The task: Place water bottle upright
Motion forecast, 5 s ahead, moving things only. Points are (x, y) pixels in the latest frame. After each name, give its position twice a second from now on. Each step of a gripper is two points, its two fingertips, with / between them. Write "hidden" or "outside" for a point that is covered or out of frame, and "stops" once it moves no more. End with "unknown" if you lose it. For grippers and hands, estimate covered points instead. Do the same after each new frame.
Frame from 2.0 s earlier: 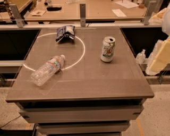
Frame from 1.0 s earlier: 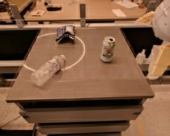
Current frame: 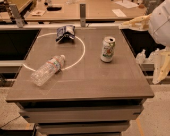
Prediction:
robot gripper with yellow fingers: (119, 27)/(154, 83) (112, 34)/(158, 85) (107, 36)/(160, 83) (100, 38)/(153, 84) (80, 45)/(135, 85) (61, 55)/(114, 88) (55, 56)/(100, 88) (48, 54)/(88, 83) (37, 56)/(79, 80) (32, 58)/(72, 77) (28, 59)/(68, 75)

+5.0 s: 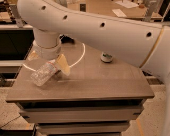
clear plastic water bottle: (48, 70) (48, 71) (49, 70) (49, 66) (52, 57) (60, 50) (70, 48) (74, 47) (75, 45) (76, 44) (76, 44)
robot gripper with yellow fingers: (28, 59)/(68, 75) (37, 66)/(63, 76) (41, 68)/(59, 75) (43, 65)/(57, 71) (45, 57)/(61, 62) (52, 50)/(68, 56) (63, 46)/(78, 53) (68, 45)/(83, 52) (68, 44)/(83, 50) (68, 44)/(84, 49) (67, 44)/(84, 48)

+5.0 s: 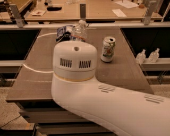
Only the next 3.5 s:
clear plastic water bottle: (76, 44) (76, 46) (76, 50) (75, 55) (72, 59) (72, 61) (71, 62) (70, 65)
robot gripper with yellow fingers: (67, 44)/(84, 48) (66, 45)/(84, 49) (66, 47)/(84, 52) (66, 52)/(84, 57) (63, 55)/(82, 59) (63, 57)/(81, 60) (63, 60)/(81, 61) (62, 62)/(80, 62)

